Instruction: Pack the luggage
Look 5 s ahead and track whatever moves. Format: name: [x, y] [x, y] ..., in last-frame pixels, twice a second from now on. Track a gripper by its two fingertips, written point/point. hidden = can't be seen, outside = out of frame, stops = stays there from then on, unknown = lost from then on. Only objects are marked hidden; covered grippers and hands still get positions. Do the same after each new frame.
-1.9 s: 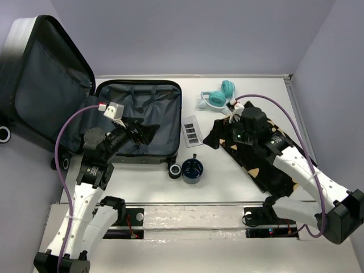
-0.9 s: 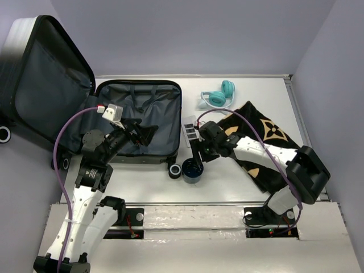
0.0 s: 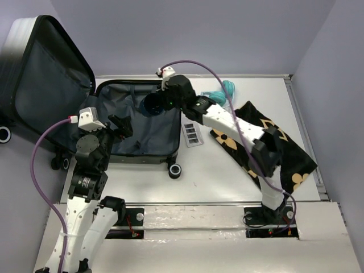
dark blue mug: [151, 105] [141, 114] [139, 118] stops
flat white packet with dark squares: [192, 131] [192, 131] [192, 131] [192, 131] [192, 131] [192, 134] [200, 131] [169, 102] [135, 121] [117, 136] [117, 136]
robot's right gripper: [160, 98]/[161, 97] [150, 104]/[151, 103] [139, 116]/[147, 110] [192, 99]/[198, 98] [194, 128]/[203, 127] [197, 133]/[199, 132] [204, 135]/[204, 135] [182, 96]/[182, 96] [152, 110]/[164, 108] [230, 93]/[240, 96] [230, 101]/[237, 103]

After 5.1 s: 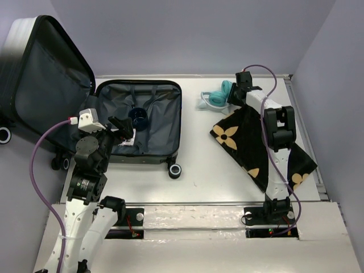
teal cat-ear headphones: [218, 97] [199, 96] [166, 96] [139, 127] [142, 129] stops
black towel with tan flowers: [263, 149] [263, 149] [263, 149] [263, 149] [263, 149] [257, 146] [233, 135] [232, 135] [232, 135] [238, 133] [243, 133]
robot's left gripper: [111, 123]/[130, 118] [112, 123]/[131, 118] [112, 123]/[131, 118] [111, 123]/[130, 118] [118, 122]/[136, 119] [140, 123]/[156, 125] [169, 126]/[184, 130] [186, 125]/[202, 130] [183, 128]/[199, 134] [184, 131]/[201, 136] [206, 113]/[224, 117]
robot's right gripper: [230, 102]/[235, 103] [228, 97]/[229, 97] [175, 91]/[176, 91] [136, 115]/[149, 111] [224, 102]/[229, 104] [247, 136]/[247, 136] [216, 125]/[223, 126] [251, 133]/[267, 143] [247, 145]/[262, 155] [253, 144]/[253, 144] [278, 138]/[278, 139]

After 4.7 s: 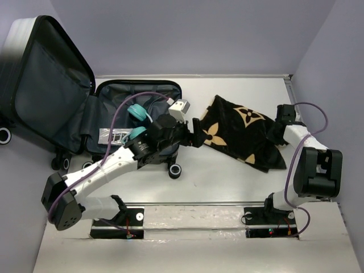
black towel with tan flowers: [242, 133] [244, 133] [246, 133] [246, 132] [237, 119] [172, 86] [132, 111] [131, 114] [130, 116] [130, 116] [134, 115]
robot's left gripper: [190, 130]/[207, 135] [216, 103]/[234, 106] [205, 114]/[220, 118] [218, 119]/[218, 119] [227, 104]/[227, 104] [148, 68]/[149, 68] [101, 95]/[101, 95] [81, 93]/[102, 81] [56, 155]/[72, 135] [40, 149]/[50, 136] [52, 133]/[53, 132]
robot's right gripper: [271, 141]/[272, 141] [276, 138]/[277, 138] [271, 134]/[271, 135] [270, 133]/[271, 133] [268, 123]/[269, 123] [205, 92]/[206, 93] [153, 108]/[157, 109] [148, 100]/[163, 98] [167, 109]/[181, 102] [170, 128]/[183, 121] [170, 129]/[184, 126]

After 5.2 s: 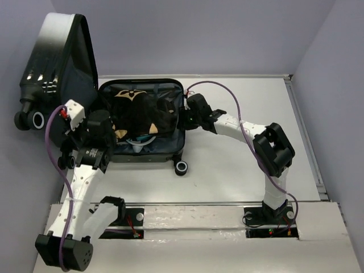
black and white space-print suitcase: [101, 97] [121, 104] [141, 111] [144, 114] [145, 114] [150, 115] [174, 115] [178, 116] stops
robot's left gripper: [65, 133]/[66, 133] [109, 131]/[112, 131] [176, 138]/[197, 150] [134, 80]/[157, 77] [75, 109]/[86, 95] [101, 134]/[101, 134] [141, 149]/[141, 149] [114, 105]/[124, 98] [114, 54]/[122, 48] [141, 92]/[147, 88] [124, 130]/[131, 124]
robot's right gripper: [176, 127]/[181, 126] [187, 121]/[188, 121] [188, 121]/[191, 121] [199, 119]/[212, 120] [215, 113]/[215, 113] [203, 120]/[203, 120] [218, 102]/[219, 102] [240, 81]/[240, 81] [216, 146]/[216, 146] [214, 143]/[214, 143] [216, 102]/[216, 102]

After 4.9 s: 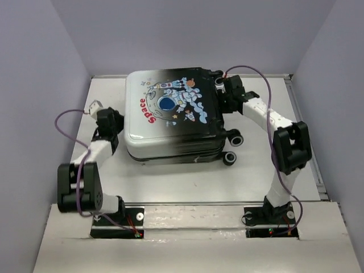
black and white space-print suitcase: [179, 116] [179, 112] [180, 110] [182, 109] [182, 109] [182, 109] [181, 109] [188, 105] [189, 105] [189, 105] [192, 109]
robot's left gripper: [121, 124]/[127, 118] [148, 154]/[155, 151] [154, 153]/[162, 151] [152, 135]/[160, 133] [157, 153]/[160, 153] [173, 158]/[176, 158] [178, 155]/[181, 155] [191, 151]/[194, 151] [122, 97]/[140, 91] [139, 97]/[153, 92] [142, 112]/[157, 110]
robot's right gripper: [216, 111]/[216, 111] [185, 69]/[196, 70] [222, 109]/[223, 108] [214, 150]/[219, 147] [208, 152]/[212, 149] [207, 151]/[208, 150] [204, 156]/[204, 156] [198, 163]/[198, 163] [193, 162]/[193, 162] [189, 159]/[189, 159] [155, 151]/[155, 151]

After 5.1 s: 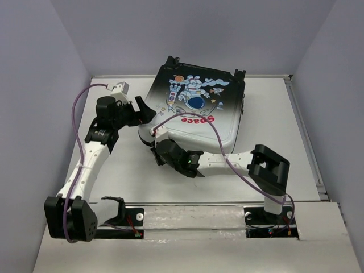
black and white space-print suitcase: [193, 109] [190, 110] [192, 110] [195, 110] [196, 104] [179, 106] [180, 106] [184, 106] [192, 112] [193, 120] [195, 118]
robot's left gripper: [141, 115]/[156, 113] [131, 124]/[146, 121] [134, 123]/[149, 120] [142, 117]/[158, 115] [196, 158]/[209, 163] [179, 109]/[196, 111] [113, 98]/[113, 98] [139, 111]/[139, 111] [162, 142]/[162, 142] [170, 158]/[171, 158] [151, 139]/[165, 134]
robot's right gripper: [152, 152]/[152, 152] [138, 159]/[145, 153] [205, 109]/[224, 107] [225, 98]/[241, 102] [218, 80]/[232, 82] [208, 87]/[223, 88] [235, 90]/[235, 90] [226, 97]/[226, 97] [227, 90]/[227, 90] [208, 71]/[218, 74] [219, 55]/[224, 58]

